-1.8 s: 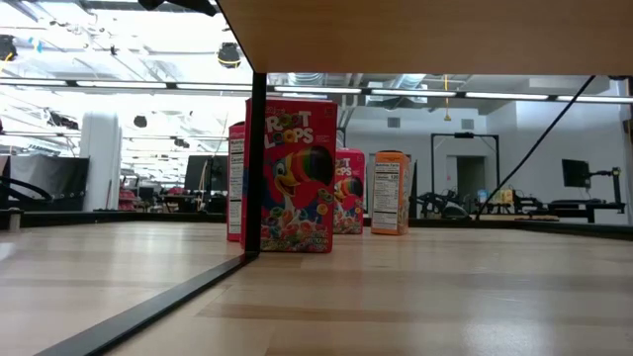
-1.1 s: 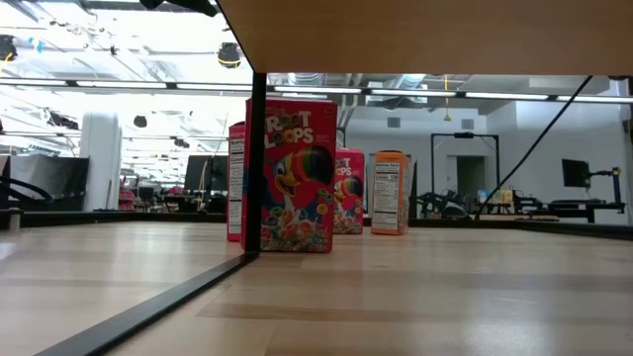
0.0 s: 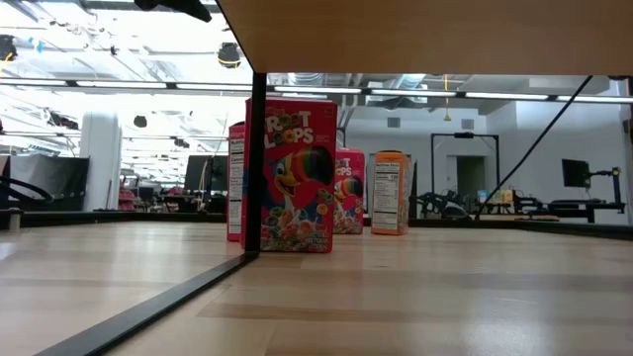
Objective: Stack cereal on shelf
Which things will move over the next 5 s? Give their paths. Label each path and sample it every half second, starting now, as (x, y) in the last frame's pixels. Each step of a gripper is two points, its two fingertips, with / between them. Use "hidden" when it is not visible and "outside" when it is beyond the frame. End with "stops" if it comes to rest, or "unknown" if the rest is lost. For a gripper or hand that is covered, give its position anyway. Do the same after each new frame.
robot's left gripper: (211, 20)/outside (211, 20)/outside (211, 21)/outside (211, 21)/outside (211, 21)/outside (211, 21)/outside (211, 21)/outside (209, 22)/outside (204, 28)/(216, 7) (198, 33)/(210, 14) (199, 33)/(211, 15)
robot's right gripper: outside outside outside outside outside outside (476, 3)/(469, 11) (444, 90)/(413, 97) (408, 137)/(377, 136) (410, 163)/(381, 161) (401, 155)/(373, 151)

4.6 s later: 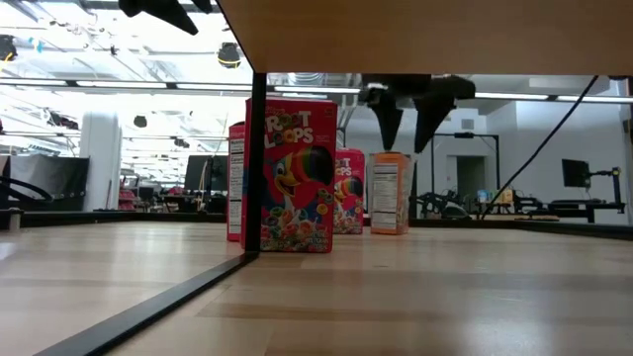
orange Mini-Wheats box: (391, 193) (391, 193) (387, 193) (390, 194) (395, 194) (400, 194) (400, 194) (400, 194) (401, 194) (406, 189) (411, 121)
robot's right gripper: (410, 156)/(382, 154) (402, 163)/(373, 159) (399, 171)/(372, 167) (393, 161)/(367, 158) (398, 165)/(375, 164) (402, 162)/(381, 161) (408, 163)/(385, 164) (417, 178)/(395, 179) (417, 178)/(398, 178) (418, 177)/(406, 178) (428, 115)/(422, 121)

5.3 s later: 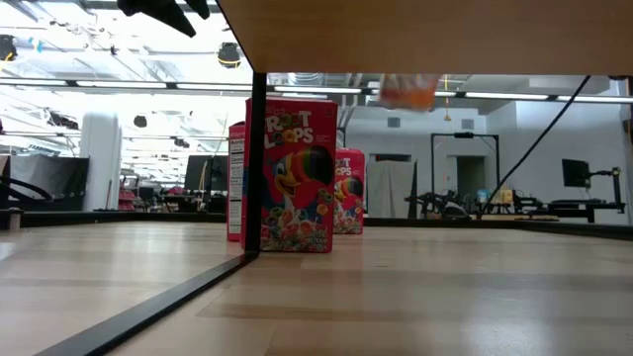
robot's right gripper: (421, 49)/(417, 59) outside outside outside outside outside outside outside outside outside outside

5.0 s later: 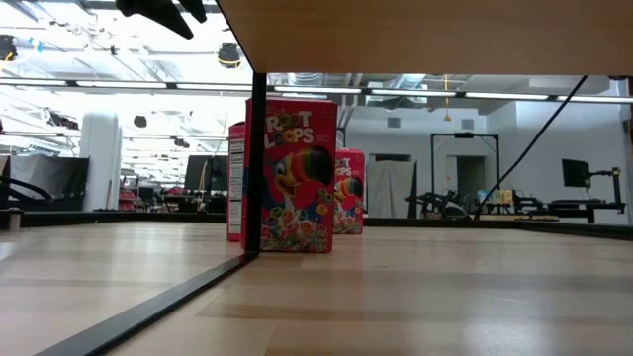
red Froot Loops box: (338, 192) (338, 192) (338, 192) (338, 192) (338, 192) (338, 192) (338, 192) (345, 170) (351, 149) hidden hidden
robot's left gripper: (194, 37)/(205, 22) (194, 37)/(205, 22) (194, 37)/(204, 22) (194, 36)/(204, 23) (190, 40)/(200, 27) (189, 41)/(199, 28) (187, 42)/(197, 29) (184, 44)/(193, 33) (182, 45)/(192, 34) (175, 50)/(184, 40) (174, 50)/(183, 41)
robot's right gripper: outside outside outside (392, 11)/(384, 29) (352, 122)/(345, 131) (339, 146)/(334, 145) (337, 168)/(330, 169) (341, 171)/(336, 172) (351, 146)/(346, 149) (399, 46)/(395, 58) outside

